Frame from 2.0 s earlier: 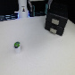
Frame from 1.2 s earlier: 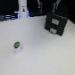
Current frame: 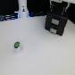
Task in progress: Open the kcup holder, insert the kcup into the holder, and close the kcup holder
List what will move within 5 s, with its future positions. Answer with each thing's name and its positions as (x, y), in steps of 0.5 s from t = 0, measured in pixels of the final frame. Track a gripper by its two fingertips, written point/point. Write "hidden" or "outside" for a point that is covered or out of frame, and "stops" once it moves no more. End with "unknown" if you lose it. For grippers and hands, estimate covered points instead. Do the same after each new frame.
black k-cup holder drawer with gray handle: (56, 20) (56, 20) (56, 20) (56, 20) (56, 20) (56, 21) (56, 23) (55, 25) (55, 26) (54, 27) (54, 28)
robot gripper: (51, 11)/(62, 15) (51, 15)/(61, 18) (51, 19)/(61, 22) (51, 22)/(60, 25) (52, 22)/(60, 25) (52, 22)/(59, 24) (51, 26)/(58, 28) (49, 29)/(58, 32) (49, 31)/(57, 34) (48, 33)/(57, 37) (47, 36)/(56, 40)

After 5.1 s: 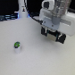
white k-cup with green lid: (17, 47) (17, 47) (17, 47) (17, 47) (17, 47) (17, 47) (17, 47) (17, 47) (17, 47) (17, 47) (18, 45)
robot gripper: (47, 36)/(56, 40) (45, 33)/(57, 39) (43, 31)/(51, 42) (40, 32)/(45, 45) (35, 33)/(38, 46) (30, 33)/(31, 46) (24, 34)/(24, 47) (19, 38)/(18, 51) (18, 41)/(16, 52) (18, 44)/(17, 52) (18, 43)/(17, 50)

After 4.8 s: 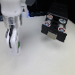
white k-cup with green lid: (17, 47) (19, 42) (27, 29) (35, 21) (43, 16) (49, 14) (53, 14) (54, 17) (55, 19) (57, 18) (57, 19)
robot gripper: (18, 45)/(17, 52) (19, 40)/(19, 46) (27, 26)/(28, 31) (34, 17)/(37, 22) (42, 12)/(46, 15) (47, 11)/(52, 13) (51, 11)/(56, 13) (51, 14)/(57, 16) (53, 16)/(58, 17) (54, 15)/(60, 17) (54, 16)/(60, 18)

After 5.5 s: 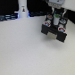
white k-cup with green lid: (57, 19) (56, 21) (55, 23) (54, 24) (54, 24) (54, 24) (54, 24) hidden hidden hidden hidden
black k-cup holder drawer with gray handle: (54, 28) (54, 28) (54, 28) (54, 28) (54, 28) (54, 28) (54, 28) (54, 28) (55, 27) (55, 25) (56, 23)
robot gripper: (54, 17)/(60, 18) (53, 18)/(61, 20) (52, 20)/(61, 22) (51, 21)/(61, 24) (48, 21)/(60, 24) (46, 23)/(60, 27) (47, 29)/(61, 34) (48, 34)/(61, 40) (50, 35)/(62, 39) (52, 32)/(63, 35) (54, 28)/(65, 30)

